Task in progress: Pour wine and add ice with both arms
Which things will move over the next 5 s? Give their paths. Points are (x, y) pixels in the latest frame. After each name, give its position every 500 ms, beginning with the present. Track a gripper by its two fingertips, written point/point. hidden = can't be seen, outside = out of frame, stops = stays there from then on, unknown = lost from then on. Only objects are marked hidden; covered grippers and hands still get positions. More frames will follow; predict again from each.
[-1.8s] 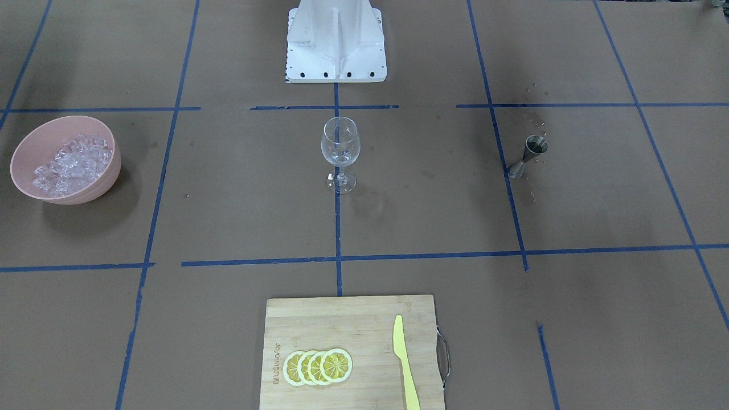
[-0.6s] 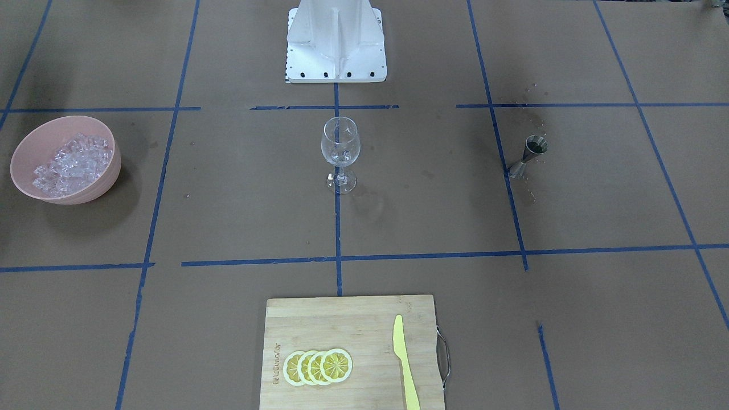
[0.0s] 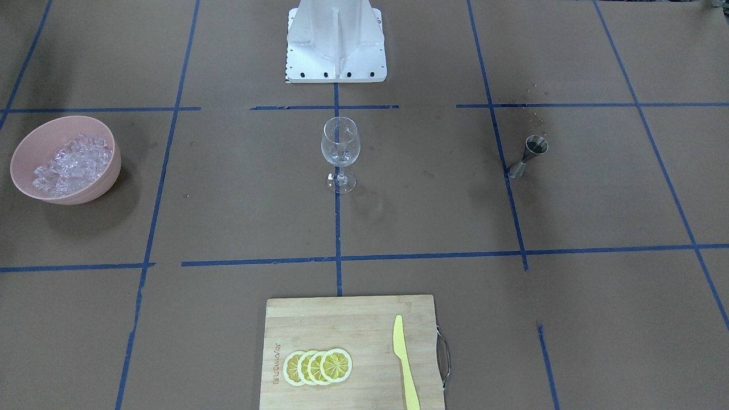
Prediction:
robot's left gripper: outside outside/(707, 136) (653, 155)/(604, 136) (584, 150)/(542, 139) (562, 146)/(522, 139) (549, 158)/(511, 152) (544, 164)/(518, 161) (539, 165)/(517, 163) (536, 165)/(515, 162) (530, 165)/(520, 164) (531, 163)/(522, 162)

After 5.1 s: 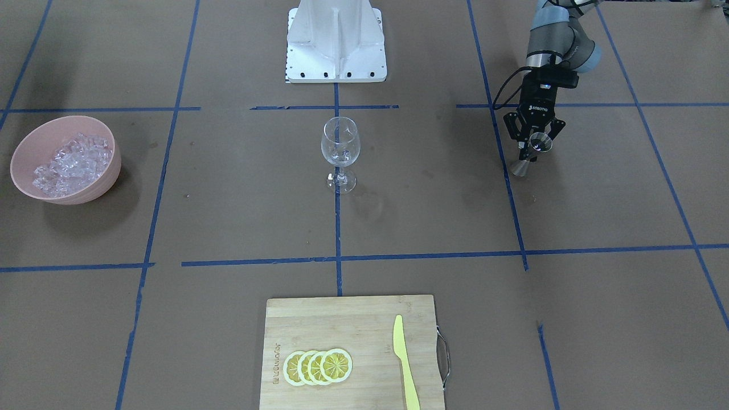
steel jigger: (531, 155) (509, 142) (473, 140) (428, 144) (403, 145) (386, 143) (377, 138) (373, 133) (373, 128) (374, 123) (376, 119)
robot's left gripper: (531, 162)/(523, 161) (515, 147)/(506, 145) (481, 155)/(472, 152) (427, 161)/(418, 158) (401, 153)/(391, 150) (390, 151)/(381, 150) (386, 145)/(380, 146) (378, 137)/(373, 139) (379, 132)/(376, 135) (379, 130)/(378, 134) (381, 126)/(381, 131)

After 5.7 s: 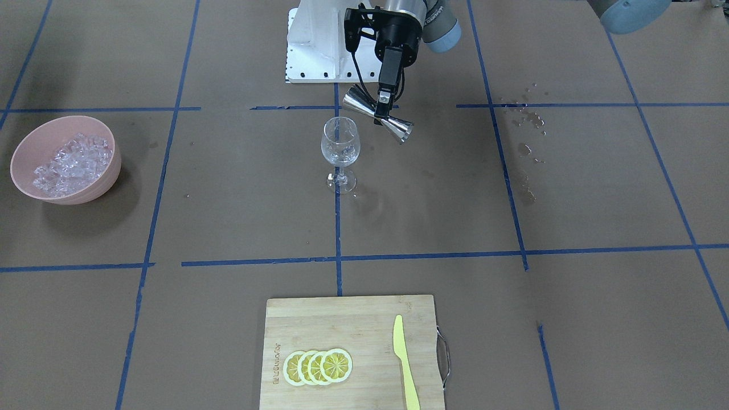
steel jigger: (378, 114) (428, 111) (477, 109) (518, 108) (531, 114) (545, 119) (546, 130) (544, 142) (537, 146) (529, 150) (528, 151)
robot's left gripper: (383, 118)/(382, 123) (410, 112)/(407, 118) (463, 115)/(457, 120) (533, 110)/(524, 112) (556, 116)/(546, 114) (552, 127)/(542, 124) (546, 142)/(538, 138) (542, 153)/(534, 150) (534, 159)/(526, 156) (528, 159)/(520, 156) (527, 160)/(519, 157)

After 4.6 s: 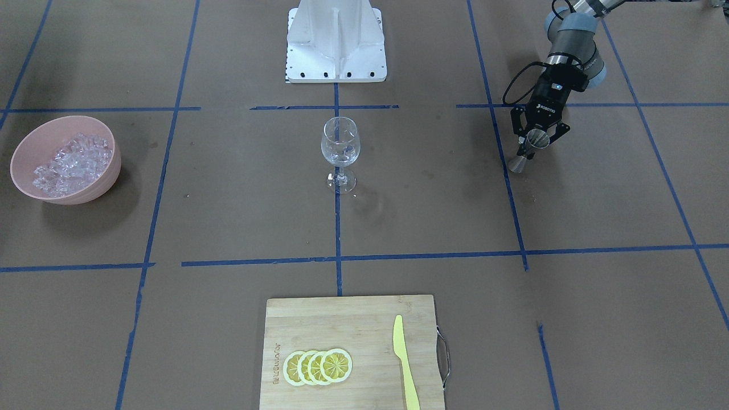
robot's left gripper: (528, 159)/(520, 156) (527, 160)/(519, 157) (529, 161)/(518, 157) (539, 161)/(510, 150) (556, 156)/(518, 144) (570, 151)/(530, 138) (614, 178)/(566, 165) outside/(673, 199) outside outside outside

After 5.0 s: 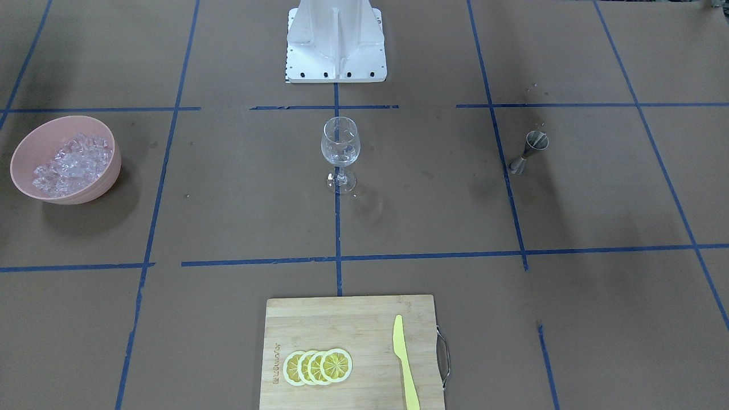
clear ice cube: (72, 156) (72, 156) (72, 156) (72, 156) (72, 156) (72, 156) (72, 156) (92, 153) (131, 146) (219, 131) (307, 116)
robot's right gripper: outside outside (48, 147)/(5, 153) (83, 158)/(45, 160) (83, 160)/(49, 161) (85, 160)/(60, 161) (81, 160)/(70, 160) (84, 151)/(74, 153) (131, 152)/(120, 154) (225, 126)/(214, 128) (318, 112)/(307, 113)

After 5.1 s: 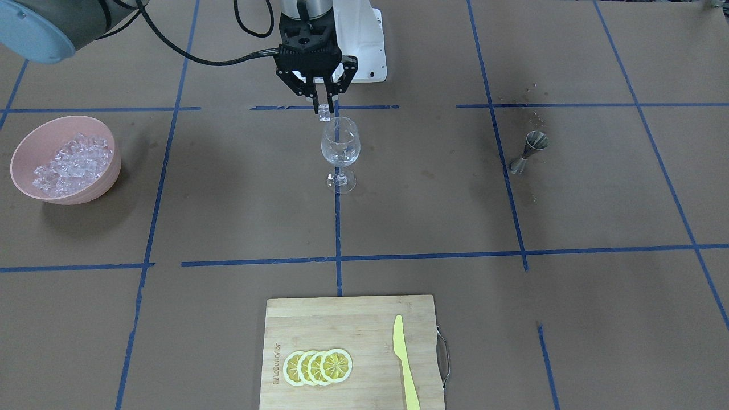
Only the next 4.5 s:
clear ice cube: (325, 113) (331, 117) (336, 122) (337, 135) (339, 148) stops
robot's right gripper: (329, 111)/(318, 112) (344, 114)/(333, 115) (343, 121)/(332, 122) (351, 120)/(326, 121) (354, 118)/(307, 120) (256, 147)/(203, 154) (84, 171)/(24, 184) outside outside outside

